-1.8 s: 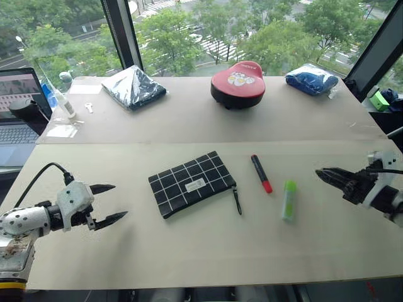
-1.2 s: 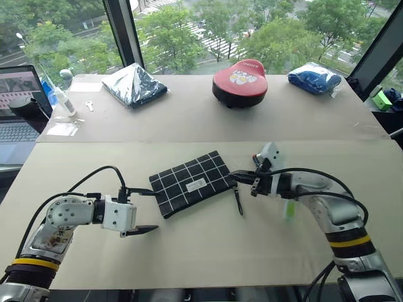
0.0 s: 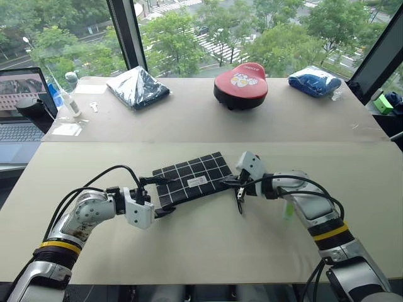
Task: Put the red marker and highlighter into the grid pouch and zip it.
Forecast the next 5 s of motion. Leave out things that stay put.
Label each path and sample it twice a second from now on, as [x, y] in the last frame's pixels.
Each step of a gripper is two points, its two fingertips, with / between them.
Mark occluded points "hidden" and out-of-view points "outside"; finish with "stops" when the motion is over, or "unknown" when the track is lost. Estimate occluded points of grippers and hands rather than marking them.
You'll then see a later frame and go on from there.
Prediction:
black grid pouch: [195, 180] [197, 175] [199, 169] [201, 164] [204, 158] [205, 157] [205, 157] [203, 152] [200, 145] [203, 155] [207, 154]
left gripper: [176, 181]/[176, 208] [179, 178]/[179, 198] [180, 176]/[181, 187] [182, 174]/[183, 176] [184, 168]/[185, 170] [185, 167]/[187, 169] [186, 165]/[188, 168] [187, 165]/[188, 168] [188, 164]/[189, 167] [189, 164]/[191, 167] [192, 165]/[193, 167]
right gripper: [222, 179]/[219, 182] [230, 172]/[224, 177] [239, 162]/[230, 170] [249, 153]/[236, 164] [250, 161]/[242, 169] [241, 161]/[235, 167] [232, 162]/[229, 165] [219, 165]/[216, 167] [202, 167]/[200, 170] [212, 165]/[208, 171] [251, 160]/[241, 173]

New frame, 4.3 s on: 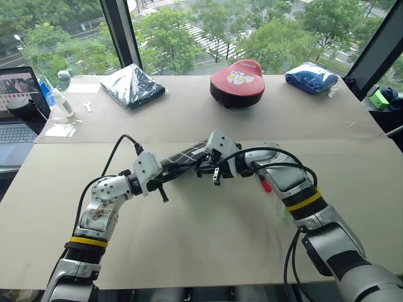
black grid pouch: [201, 155] [206, 154] [210, 154] [214, 154] stops
green highlighter: [290, 201] [290, 201] [290, 201] [290, 201] [292, 202] [294, 202] [293, 194] [280, 174] [268, 164] stops
left gripper: [188, 164]/[190, 167] [191, 165]/[192, 167] [193, 165]/[195, 167] [199, 165]/[200, 167] stops
right gripper: [197, 167]/[195, 170] [236, 162]/[228, 172] [274, 157]/[261, 174] [322, 177]/[302, 193] [313, 180]/[291, 197] [307, 183]/[286, 200] [298, 180]/[285, 194] [282, 168]/[275, 180] [268, 158]/[263, 170] stops

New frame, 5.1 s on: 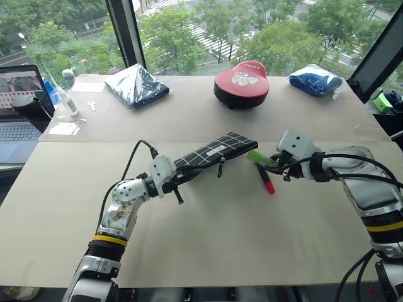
black grid pouch: [215, 152] [218, 155] [217, 154] [215, 156] [212, 157] [210, 159] [215, 155] [217, 153] [217, 154] [218, 157] [219, 160]
red and black marker: [263, 174] [263, 174] [263, 174] [263, 174] [263, 174] [263, 174] [263, 174] [263, 174] [267, 170] [281, 148] [296, 127]
left gripper: [202, 167]/[203, 169] [204, 168]/[205, 170] [203, 169]/[205, 171] [203, 169]/[204, 171] [203, 170]/[204, 172] [203, 171]/[204, 173] [202, 162]/[203, 165] [201, 158]/[203, 160] [201, 159]/[202, 161] [202, 164]/[203, 166] [203, 169]/[204, 171]
right gripper: [268, 157]/[263, 167] [266, 163]/[261, 173] [264, 160]/[258, 170] [245, 161]/[240, 170] [226, 162]/[222, 170] [211, 161]/[207, 172] [247, 141]/[238, 162] [269, 142]/[254, 164] [269, 161]/[254, 176] [284, 144]/[274, 155] [299, 127]/[293, 134]

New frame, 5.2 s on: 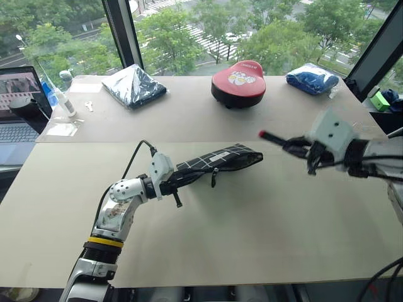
black grid pouch: [220, 160] [220, 161] [220, 162] [217, 160] [218, 159] [220, 159] [221, 160] [221, 160] [224, 161] [227, 161] [234, 166]
red and black marker: [281, 142] [258, 165] hidden hidden hidden hidden hidden hidden hidden hidden hidden
right gripper: [286, 140]/[282, 148] [262, 161]/[260, 169] [229, 162]/[227, 170] [207, 166]/[206, 174] [250, 161]/[246, 173] [245, 176]/[239, 187] [215, 178]/[209, 185] [210, 177]/[208, 180] [227, 174]/[224, 177] [256, 173]/[250, 178] [286, 175]/[278, 181]

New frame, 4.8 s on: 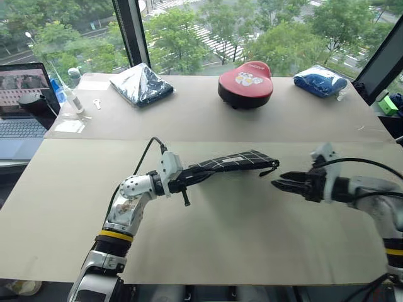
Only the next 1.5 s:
black grid pouch: [234, 162] [234, 172] [235, 182] [235, 186]
left gripper: [212, 170]/[213, 172] [198, 166]/[203, 176] [184, 163]/[194, 180] [154, 155]/[169, 166]
right gripper: [279, 176]/[271, 182] [297, 173]/[288, 181] [316, 171]/[305, 179] [321, 168]/[310, 176]

